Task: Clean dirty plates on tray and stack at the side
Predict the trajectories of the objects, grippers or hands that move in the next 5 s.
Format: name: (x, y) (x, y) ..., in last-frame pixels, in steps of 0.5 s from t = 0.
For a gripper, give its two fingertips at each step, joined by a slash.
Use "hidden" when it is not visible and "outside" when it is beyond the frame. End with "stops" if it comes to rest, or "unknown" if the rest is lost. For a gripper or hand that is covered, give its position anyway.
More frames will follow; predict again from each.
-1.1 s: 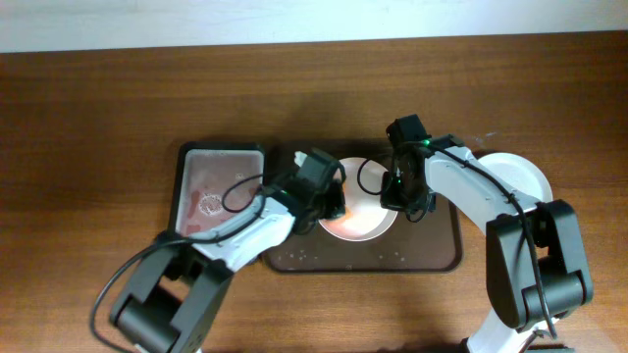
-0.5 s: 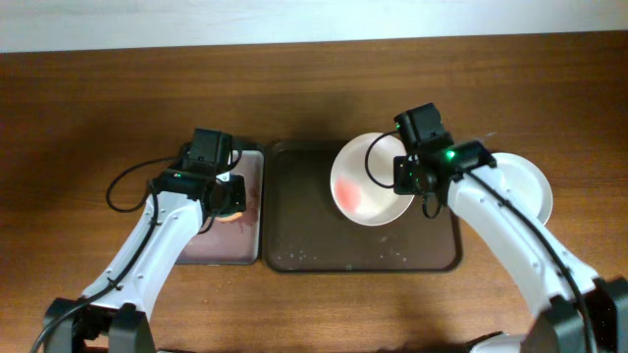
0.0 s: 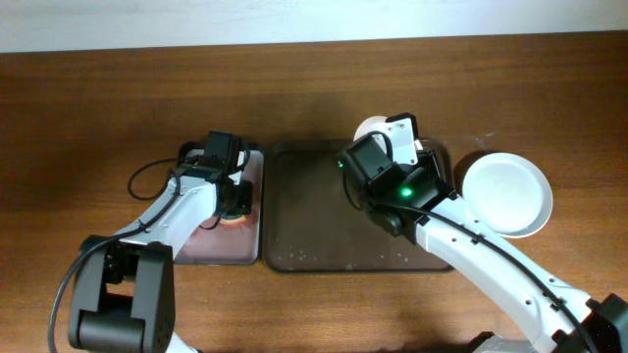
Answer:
white plate: (382, 152) (386, 149) (387, 149) (437, 168) (491, 188) (505, 193) stops
robot's left gripper: (233, 200)/(233, 200) (234, 188)/(239, 189) (223, 210)/(242, 211) (215, 198)/(246, 200) (209, 193)/(250, 196) (188, 212)/(235, 202) (176, 222)/(227, 215) (167, 225)/(220, 220) (168, 226)/(221, 220) (168, 226)/(221, 220) (155, 226)/(207, 218)
robot's right gripper: (424, 157)/(425, 157) (427, 153)/(427, 153) (427, 154)/(428, 154) (476, 163)/(476, 163) (558, 202)/(566, 210) (427, 198)/(463, 205) (446, 218)/(501, 215) (456, 222)/(514, 219) (438, 207)/(492, 199) (428, 217)/(478, 210) (428, 217)/(477, 210)

